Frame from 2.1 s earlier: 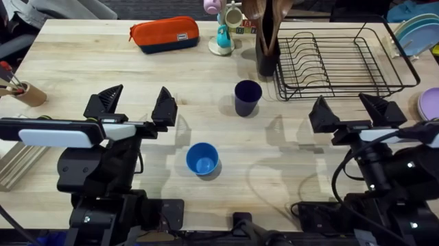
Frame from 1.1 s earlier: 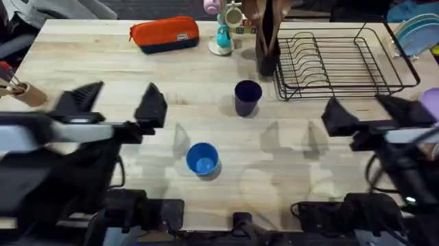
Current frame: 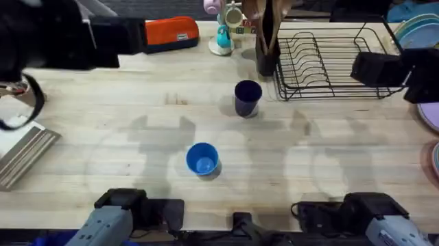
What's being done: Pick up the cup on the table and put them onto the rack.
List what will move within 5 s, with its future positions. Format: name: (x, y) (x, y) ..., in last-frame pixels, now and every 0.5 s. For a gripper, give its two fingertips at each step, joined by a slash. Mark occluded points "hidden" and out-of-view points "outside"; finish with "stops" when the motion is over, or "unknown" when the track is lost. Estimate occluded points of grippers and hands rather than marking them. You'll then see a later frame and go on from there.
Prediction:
dark purple cup: (248, 98) (248, 98) (248, 98) (248, 98) (248, 98) (248, 98) (248, 98) (248, 98) (251, 99) (262, 88) (280, 57)
robot's left gripper: (74, 31)/(132, 33) (91, 36)/(144, 38) stops
robot's right gripper: (362, 55)/(412, 54) (354, 56)/(401, 54) (320, 68)/(356, 63) (266, 91)/(298, 77) (249, 83)/(282, 77) (249, 82)/(281, 90) (257, 81)/(287, 95) (255, 87)/(285, 100) (263, 97)/(273, 102) (268, 97)/(268, 97) (284, 58)/(285, 58)

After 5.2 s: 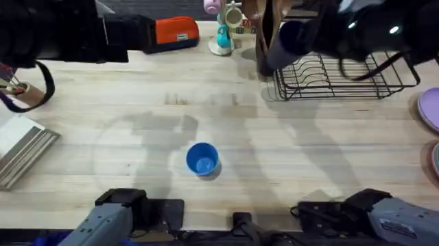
dark purple cup: (287, 45) (289, 53) (291, 60) (293, 68) stops
robot's right gripper: (305, 41)/(305, 41) (333, 38)/(333, 38) (310, 57)/(310, 57) (306, 63)/(306, 63) (303, 65)/(307, 66) (305, 56)/(313, 58) (321, 48)/(335, 51) (330, 39)/(374, 47) (284, 73)/(322, 66) (236, 124)/(269, 98) (209, 155)/(237, 124)

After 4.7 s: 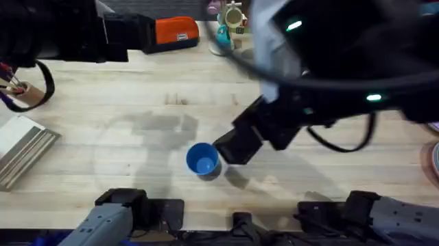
blue cup: (202, 159) (202, 159) (202, 159) (202, 159) (203, 157) (204, 155) (205, 153) (225, 115) (263, 57) (300, 23) (311, 31)
robot's left gripper: (91, 35)/(143, 37) (91, 35)/(143, 37) (87, 35)/(140, 37) (50, 37)/(109, 35) (24, 47)/(86, 39) stops
robot's right gripper: (223, 137)/(254, 110) (201, 155)/(228, 124) (202, 154)/(227, 124) (200, 151)/(226, 121) (199, 152)/(223, 125) (201, 152)/(219, 131) (209, 140)/(210, 140) (227, 103)/(227, 103) (275, 40)/(275, 40) (317, 15)/(317, 15) (327, 22)/(327, 22)

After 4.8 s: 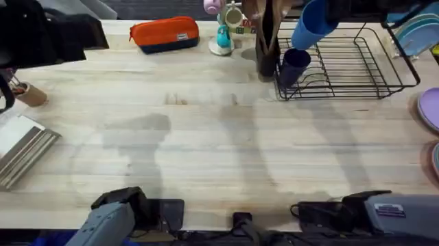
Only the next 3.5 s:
blue cup: (314, 24) (306, 41) (302, 47) (299, 53) (295, 62) stops
robot's right gripper: (331, 16)/(331, 16) (321, 31)/(321, 31) (317, 38)/(318, 38) (311, 47)/(311, 47) (307, 47)/(313, 47) (309, 40)/(330, 39) (338, 17)/(387, 13) (368, 51)/(427, 45)

